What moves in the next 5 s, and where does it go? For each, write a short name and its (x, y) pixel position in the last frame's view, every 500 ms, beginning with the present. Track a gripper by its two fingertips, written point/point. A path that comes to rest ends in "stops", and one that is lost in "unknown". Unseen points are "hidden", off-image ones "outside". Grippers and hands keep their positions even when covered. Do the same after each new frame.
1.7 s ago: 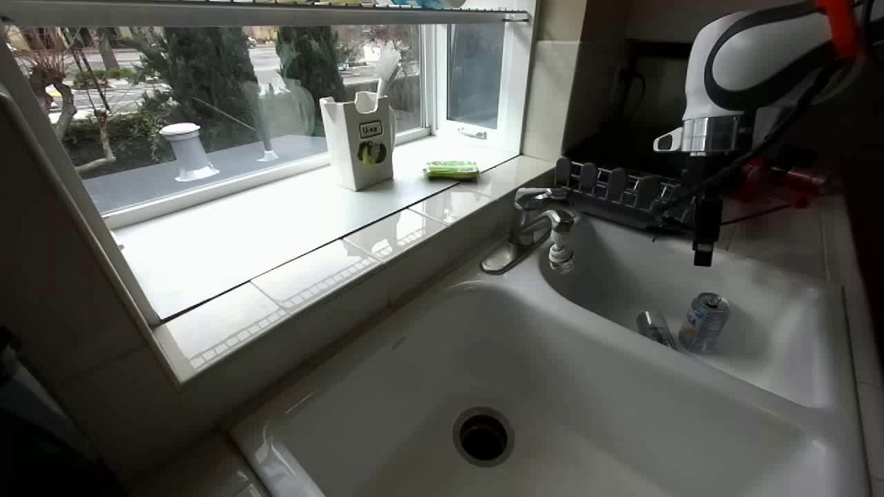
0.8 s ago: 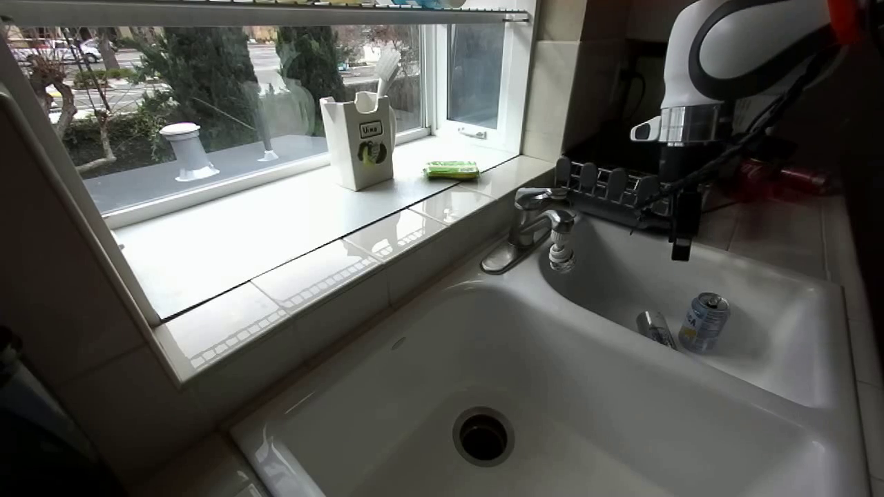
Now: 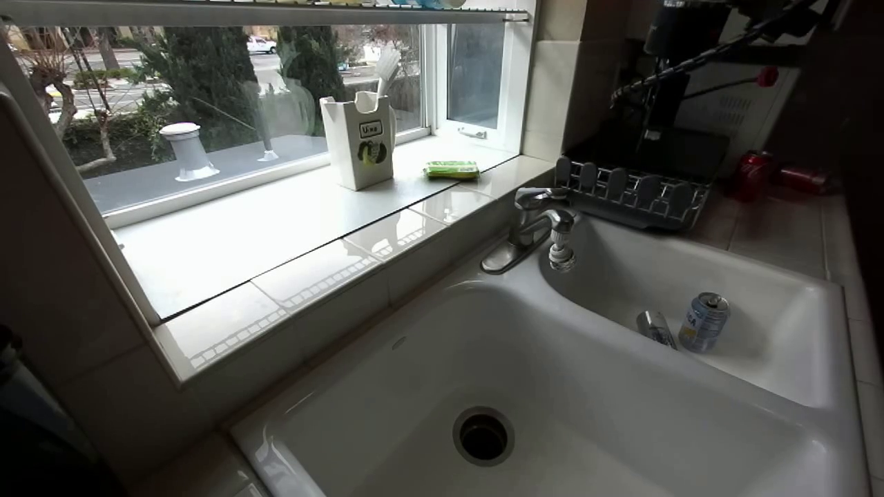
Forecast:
gripper: (643, 131)/(644, 153) (619, 55)/(617, 80) (616, 53)/(613, 77) outside outside outside outside outside outside outside outside

